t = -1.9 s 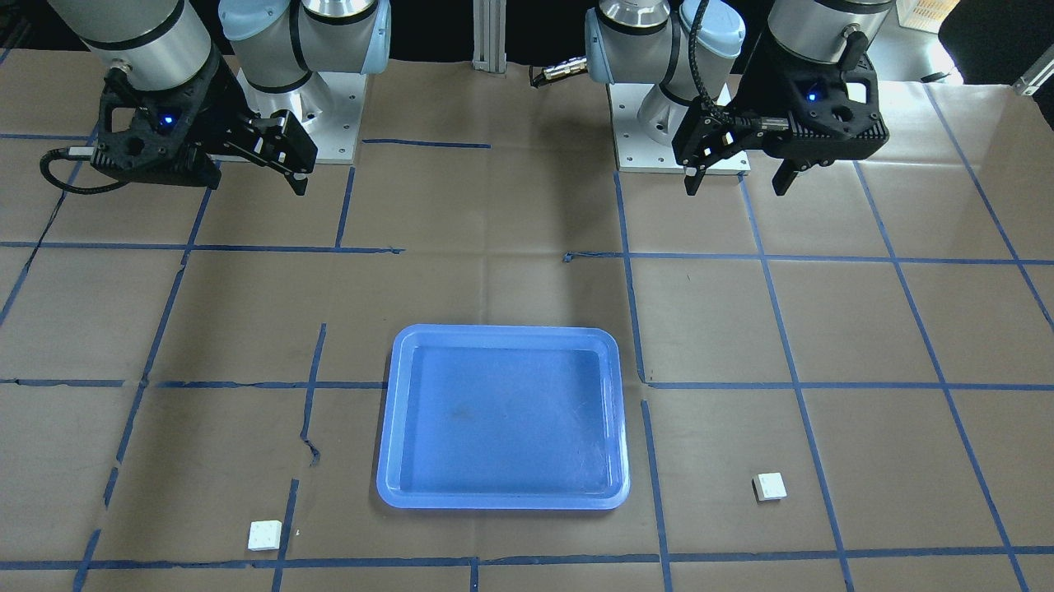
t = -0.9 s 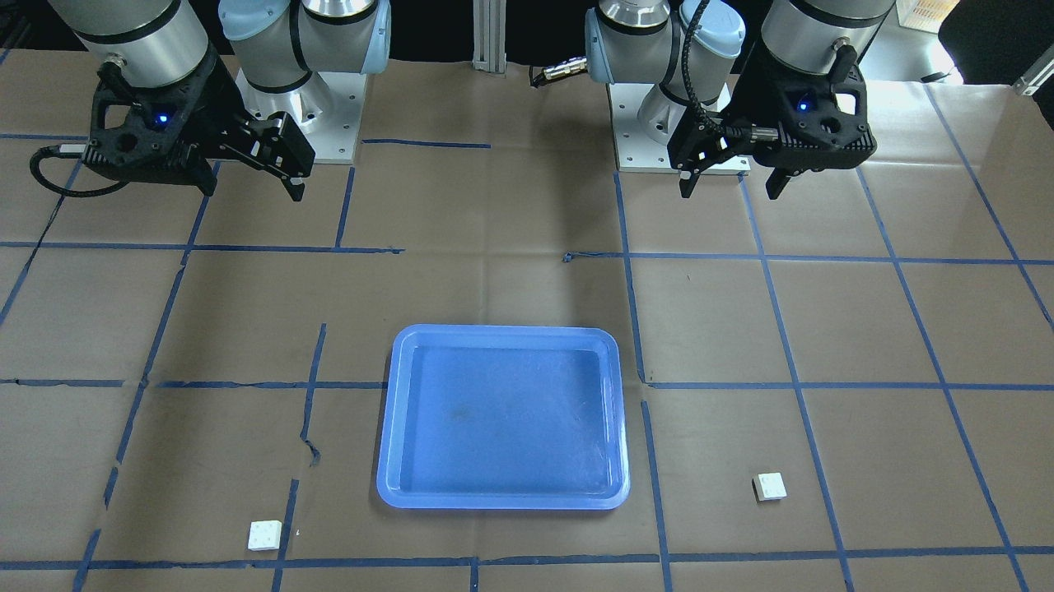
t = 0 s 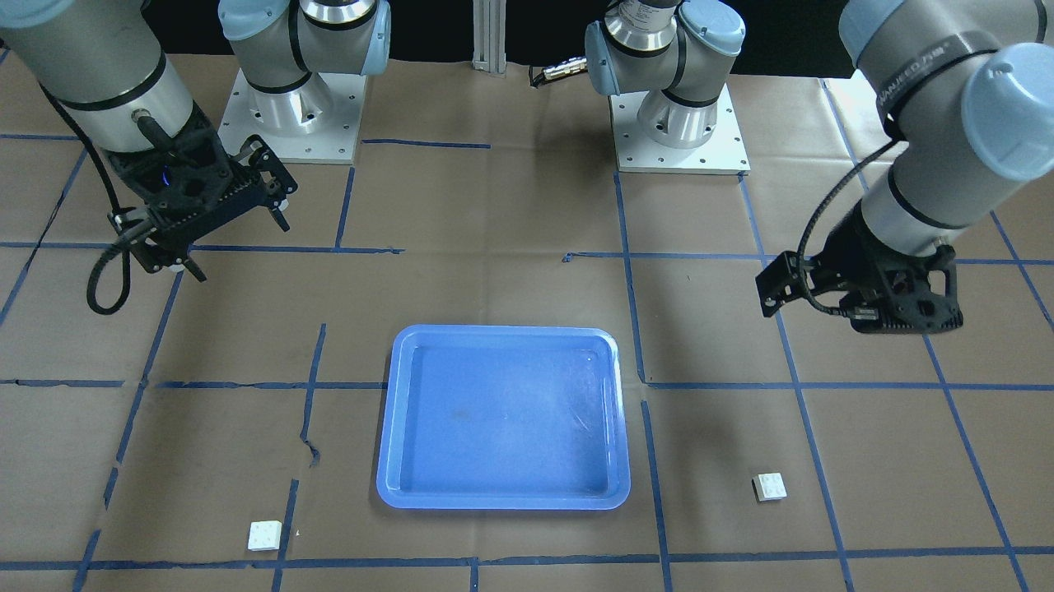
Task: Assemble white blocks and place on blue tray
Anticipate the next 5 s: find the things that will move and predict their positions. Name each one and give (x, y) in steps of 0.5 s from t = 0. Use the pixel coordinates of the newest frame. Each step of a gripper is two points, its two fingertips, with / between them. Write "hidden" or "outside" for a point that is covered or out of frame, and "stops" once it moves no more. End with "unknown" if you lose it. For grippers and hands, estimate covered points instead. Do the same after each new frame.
white block: (263, 534) (263, 534) (263, 534) (263, 534) (263, 534) (263, 534) (263, 534) (263, 534) (262, 534) (251, 534) (266, 509)
white block: (769, 487) (769, 487) (767, 486) (760, 482) (753, 478) (732, 469) (664, 443) (597, 416) (540, 395) (530, 398) (529, 399)
robot's left gripper: (840, 341)/(769, 340) (821, 423)/(757, 423) (803, 470)/(743, 471) (795, 485)/(746, 486) (783, 488)/(760, 488) (738, 469)/(714, 461) (638, 426)/(621, 407) (586, 418)/(582, 395) (541, 407)/(541, 385) (530, 412)/(529, 390) (531, 426)/(530, 378)
robot's right gripper: (271, 244)/(200, 298) (224, 350)/(179, 431) (183, 474)/(153, 568) (210, 507)/outside (256, 500)/(247, 575) (265, 499)/(261, 570) (266, 501)/(261, 568) (265, 517)/(262, 555) (261, 525)/(258, 553) (248, 522)/(242, 552) (260, 489)/(252, 518)

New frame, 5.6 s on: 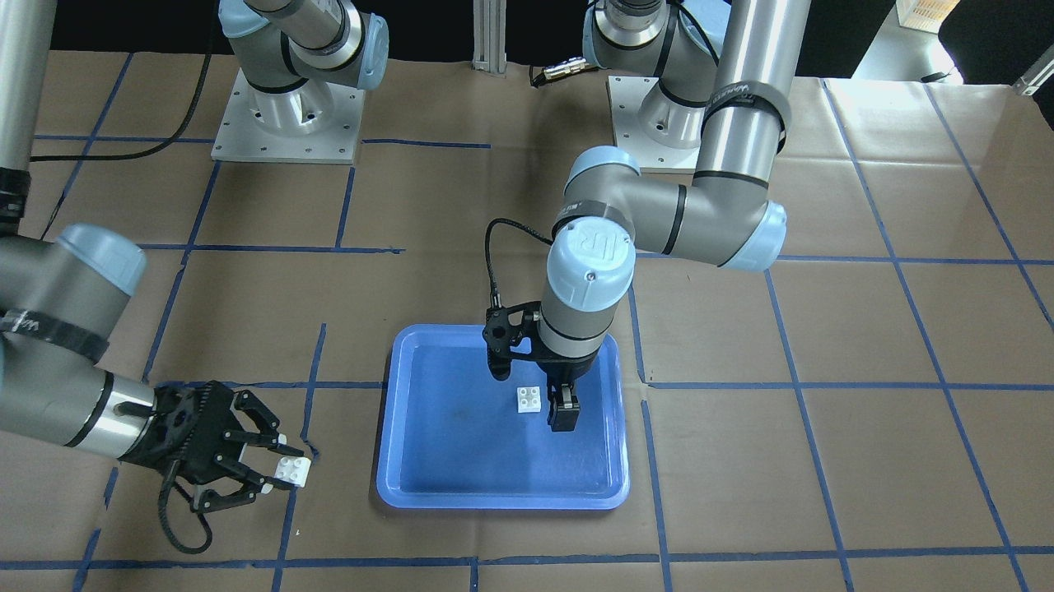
white block: (292, 470) (430, 417) (477, 394) (500, 388) (508, 388) (507, 391) (506, 394) stops
robot's left gripper: (572, 394)/(564, 333) (628, 308)/(608, 245) (721, 261)/(667, 209) (761, 223)/(681, 201) (762, 203)/(682, 205) stops
robot's right gripper: (344, 436)/(337, 462) (445, 400)/(441, 424) (493, 381)/(493, 403) (505, 379)/(505, 400) (511, 375)/(512, 395) (511, 377)/(512, 397) (508, 384)/(508, 405) (509, 389)/(509, 410) stops

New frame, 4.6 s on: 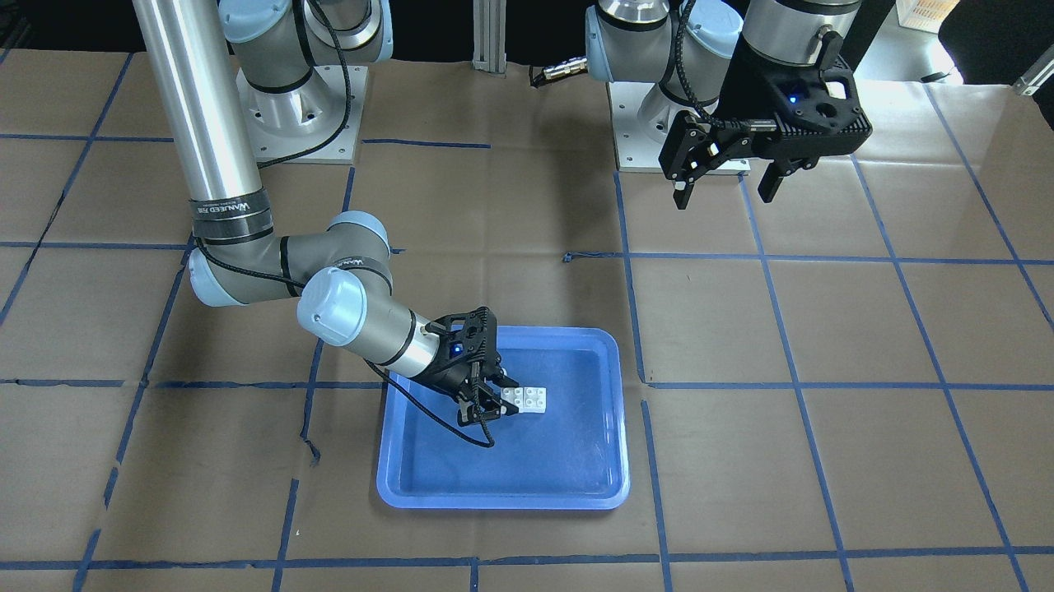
robot's right gripper: (514, 390)/(513, 411) (514, 389)/(514, 410) (513, 389)/(513, 410) (513, 389)/(513, 410) (514, 388)/(513, 411) (514, 382)/(513, 416) (503, 376)/(493, 433) (453, 379)/(421, 437) (351, 359)/(289, 403) (283, 283)/(205, 297) (281, 201)/(199, 200)

